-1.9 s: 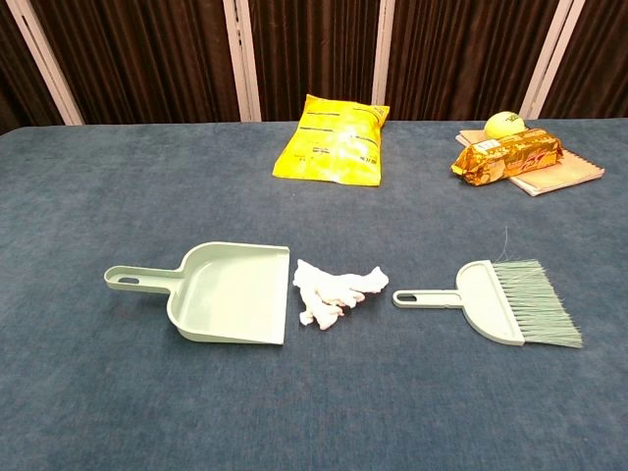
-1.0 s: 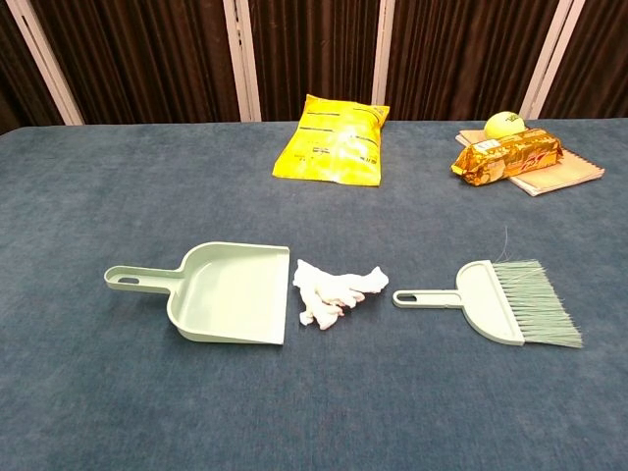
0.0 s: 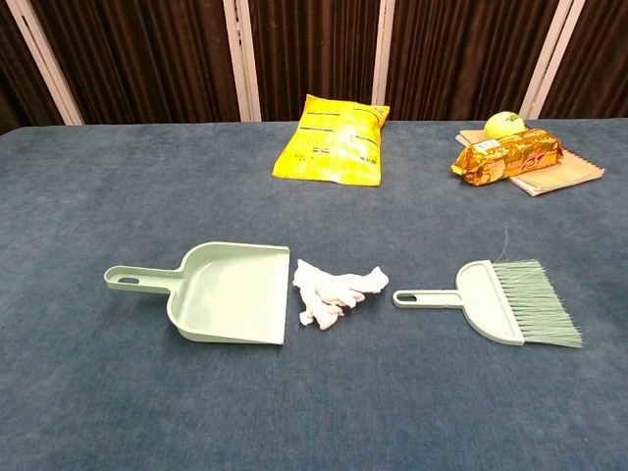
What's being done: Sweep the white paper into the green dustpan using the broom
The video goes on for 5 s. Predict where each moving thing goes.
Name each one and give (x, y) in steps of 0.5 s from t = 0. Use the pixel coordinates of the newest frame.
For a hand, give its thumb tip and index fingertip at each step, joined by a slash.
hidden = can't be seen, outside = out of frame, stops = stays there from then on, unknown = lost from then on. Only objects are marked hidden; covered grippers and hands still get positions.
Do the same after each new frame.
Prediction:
green hand broom: (498, 302) (498, 302) (498, 302) (498, 302) (498, 302) (499, 303) (492, 296) (482, 278) (475, 266) (472, 258) (475, 258)
left robot hand: outside outside outside outside outside outside outside outside outside (24, 233)/(73, 150) (77, 276)/(101, 231)
right robot hand: outside (523, 250)/(498, 187) (469, 296)/(451, 245) (445, 307)/(433, 268) (441, 316)/(432, 281) (445, 310)/(436, 291) (442, 293)/(433, 278) (442, 255)/(432, 239) (446, 237)/(437, 220) (452, 224)/(442, 211) (456, 225)/(444, 213)

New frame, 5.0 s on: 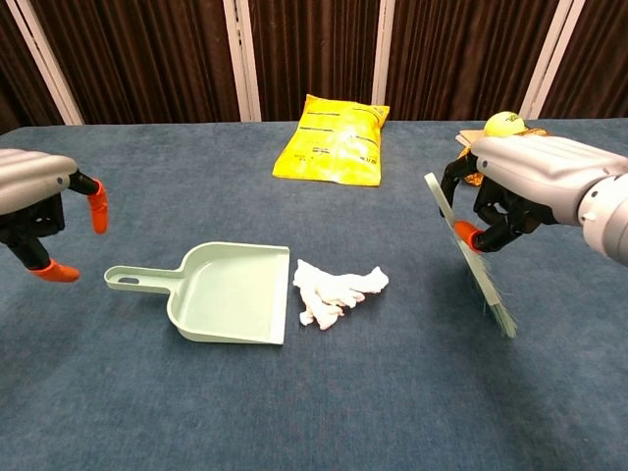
green dustpan: (216, 292) (216, 292) (219, 292) (233, 292) (251, 299) (262, 298) (255, 293) (250, 284) (254, 271) (258, 272) (262, 274)
green hand broom: (475, 258) (474, 263) (476, 264) (466, 273) (419, 280) (366, 292) (361, 259) (412, 230) (405, 246) (339, 244) (311, 209)
crumpled white paper: (326, 305) (326, 305) (326, 305) (327, 306) (333, 308) (314, 305) (252, 291) (248, 282) (251, 270) (255, 272) (254, 277)
long crumpled white paper: (341, 280) (341, 280) (341, 280) (342, 280) (348, 283) (344, 283) (335, 275) (339, 275) (338, 276) (325, 280) (298, 280)
left robot hand: (77, 276)/(101, 231) (110, 285)/(128, 251) (128, 288)/(142, 263) (144, 283)/(154, 262) (162, 294)/(171, 271) (175, 290)/(183, 268) (167, 286)/(175, 265) (165, 276)/(172, 254) (170, 268)/(176, 248) (174, 272)/(180, 251) (178, 274)/(184, 253)
right robot hand: (456, 225)/(444, 213) (454, 230)/(443, 217) (457, 232)/(446, 221) (446, 243)/(435, 229) (402, 248)/(390, 235) (352, 252)/(339, 239) (360, 213)/(346, 199) (416, 188)/(403, 177) (397, 209)/(388, 194) (325, 205)/(315, 190) (308, 165)/(299, 147)

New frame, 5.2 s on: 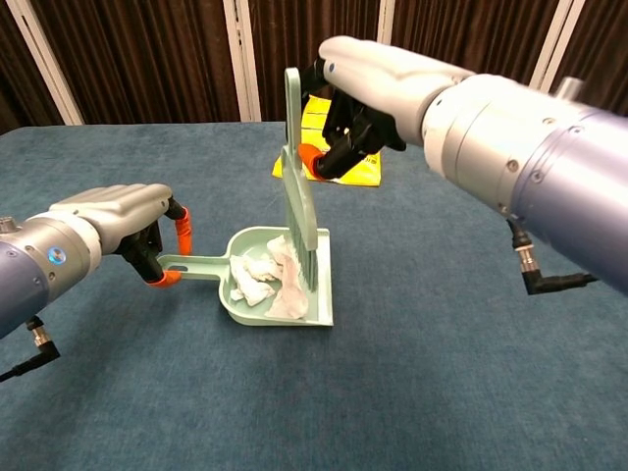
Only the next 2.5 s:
green hand broom: (300, 195) (326, 170) (375, 172) (462, 182) (514, 192) (427, 269)
long crumpled white paper: (287, 280) (288, 279) (300, 279) stops
left robot hand: (180, 275)/(185, 254) (175, 287)/(181, 248) (148, 251)/(166, 189) (82, 204)/(103, 135) outside outside
right robot hand: (301, 149)/(292, 130) (330, 120)/(323, 101) (384, 124)/(377, 103) (476, 138)/(467, 119) (529, 152)/(513, 134) (548, 179)/(519, 93)

